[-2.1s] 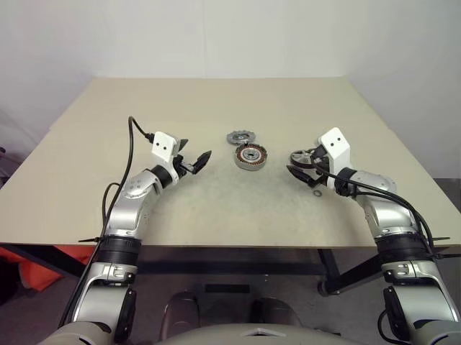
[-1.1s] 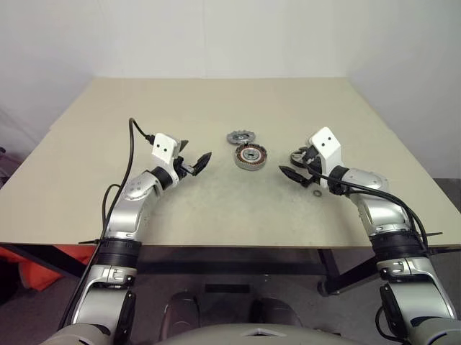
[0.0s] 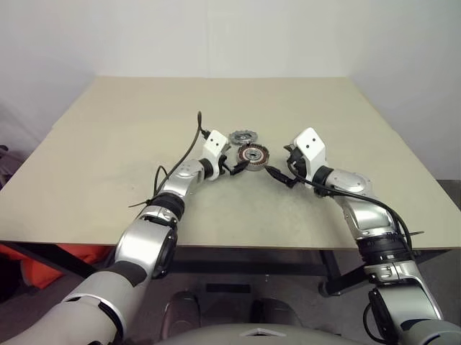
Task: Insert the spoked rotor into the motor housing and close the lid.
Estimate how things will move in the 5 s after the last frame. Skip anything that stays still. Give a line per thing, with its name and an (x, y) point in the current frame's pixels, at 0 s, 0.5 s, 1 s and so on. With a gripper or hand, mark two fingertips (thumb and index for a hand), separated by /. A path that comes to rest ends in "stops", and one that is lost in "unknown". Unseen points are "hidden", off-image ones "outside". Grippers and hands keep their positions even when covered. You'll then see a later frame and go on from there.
round motor housing with copper coils: (251, 157) (251, 157) (251, 157) (251, 157) (251, 157) (251, 157) (249, 157) (260, 151) (266, 169) (263, 183) (260, 183)
grey motor lid: (241, 137) (241, 137) (241, 137) (241, 137) (241, 137) (241, 137) (238, 139) (243, 133) (247, 149) (245, 163) (243, 161)
left gripper: (231, 147)/(250, 161) (205, 139)/(225, 151) (184, 131)/(210, 142) (186, 135)/(211, 145) (189, 137)/(213, 147) (193, 138)/(218, 148) (197, 140)/(221, 151) (198, 142)/(222, 152) (199, 142)/(223, 153) (201, 143)/(225, 154) (203, 145)/(227, 157)
right gripper: (264, 166)/(284, 147) (258, 160)/(276, 144) (243, 167)/(253, 153) (244, 169)/(252, 154) (245, 169)/(252, 154) (245, 170)/(250, 155) (244, 169)/(248, 156) (255, 163)/(259, 151) (266, 183)/(268, 168) (269, 196)/(274, 180) (271, 192)/(282, 178)

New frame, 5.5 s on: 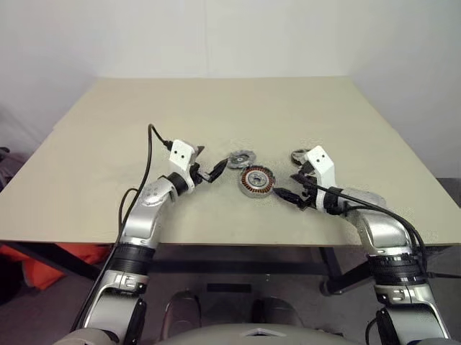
small metal washer: hidden (318, 193) (318, 193) (318, 193) (318, 193) (293, 179) (263, 176) (254, 180) stops
left gripper: (205, 147)/(228, 159) (216, 148)/(237, 162) (215, 147)/(237, 162) (215, 147)/(237, 162) (215, 148)/(237, 163) (214, 148)/(236, 163) (210, 149)/(233, 163) (208, 148)/(230, 162) stops
right gripper: (273, 189)/(290, 176) (296, 186)/(318, 175) (309, 198)/(329, 184) (309, 197)/(329, 185) (312, 193)/(323, 188) (291, 179)/(294, 175) (260, 176)/(264, 173) (251, 180)/(255, 177) (252, 180)/(256, 176) (253, 179)/(257, 175) (255, 174)/(258, 171)

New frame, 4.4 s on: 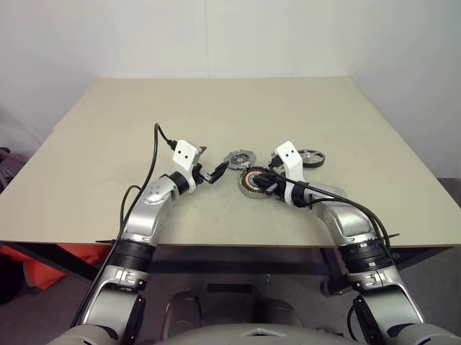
spoked rotor: (308, 158) (308, 158) (308, 158) (308, 158) (308, 158) (308, 158) (308, 158) (306, 157) (304, 155) (302, 153) (285, 155)
right gripper: (253, 180)/(256, 176) (255, 175)/(258, 171) (254, 174)/(257, 171) (251, 178)/(254, 175) (266, 158)/(269, 156) (302, 145)/(304, 140) (322, 155)/(326, 143) (317, 158)/(321, 146) (313, 158)/(317, 147) (310, 158)/(313, 147) (294, 161)/(295, 152)

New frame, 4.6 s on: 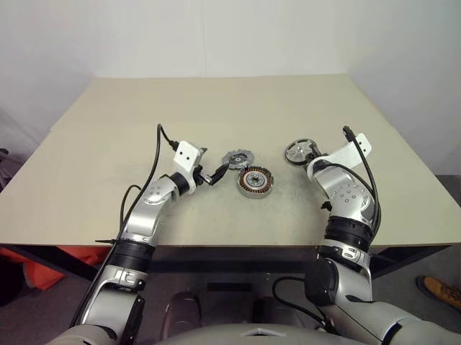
spoked rotor: (300, 152) (281, 156) (262, 160) (257, 170) (257, 177) stops
right gripper: (308, 157)/(311, 147) (291, 162)/(292, 153) (273, 166)/(272, 160) (269, 177)/(267, 171) (269, 182)/(266, 176) (270, 180)/(266, 173) (276, 173)/(269, 161) (270, 154)/(269, 149) (250, 174)/(253, 169) (255, 180)/(254, 173) (267, 184)/(260, 171)

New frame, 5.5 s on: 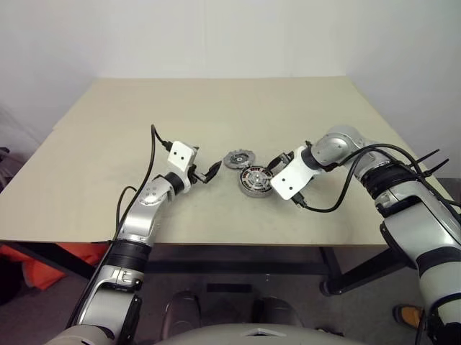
round motor housing with copper coils: (256, 182) (256, 182) (256, 175) (252, 167) (238, 174) (233, 170) (229, 170) (229, 170) (230, 169) (248, 167) (299, 170)
grey motor lid: (240, 160) (240, 160) (245, 153) (253, 147) (258, 158) (266, 170) (262, 176) (262, 176) (263, 176) (268, 176) hidden
spoked rotor: (256, 179) (256, 179) (256, 172) (253, 165) (240, 171) (233, 167) (229, 167) (229, 167) (230, 167) (248, 165) (300, 167)
left gripper: (199, 147)/(222, 160) (197, 148)/(220, 161) (196, 148)/(219, 161) (195, 149)/(218, 162) (191, 152)/(214, 164) (181, 155)/(206, 167) (176, 157)/(200, 167) (178, 155)/(203, 166) (185, 153)/(210, 165) stops
right gripper: (279, 187)/(267, 170) (278, 188)/(268, 177) (274, 185)/(265, 175) (264, 182)/(255, 169) (238, 185)/(234, 177) (225, 175)/(221, 170) (220, 170)/(218, 165) (222, 147)/(220, 144) (234, 140)/(232, 136) (237, 145)/(235, 142) (246, 155)/(256, 149)
human hand: outside outside outside outside outside outside outside outside (249, 134)/(233, 136) (265, 159)/(232, 165) (318, 135)/(302, 142)

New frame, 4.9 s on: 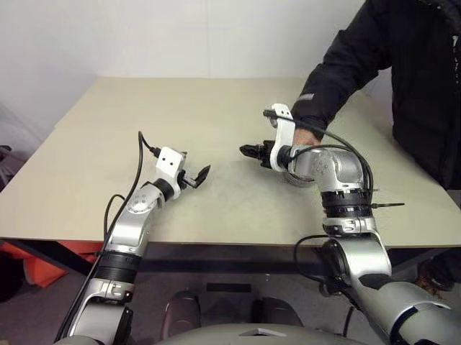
round motor housing with copper coils: (299, 170) (299, 170) (299, 170) (299, 170) (299, 170) (299, 170) (292, 172) (290, 169) (285, 163) (266, 160) (256, 162)
grey motor lid: hidden hidden hidden (333, 168) (333, 168) (333, 168) (308, 156) (311, 155) hidden hidden hidden
spoked rotor: (300, 167) (300, 167) (300, 167) (300, 167) (300, 167) (300, 167) (293, 170) (292, 166) (288, 160) (269, 158) (259, 160)
right gripper: (241, 152)/(239, 148) (267, 163)/(271, 155) (293, 173)/(289, 162) (313, 181)/(303, 167) (310, 183)/(300, 169) (308, 185)/(297, 170) (305, 187)/(296, 172) (303, 183)/(295, 168) (295, 175)/(288, 162) (275, 173)/(271, 160) (264, 174)/(262, 162)

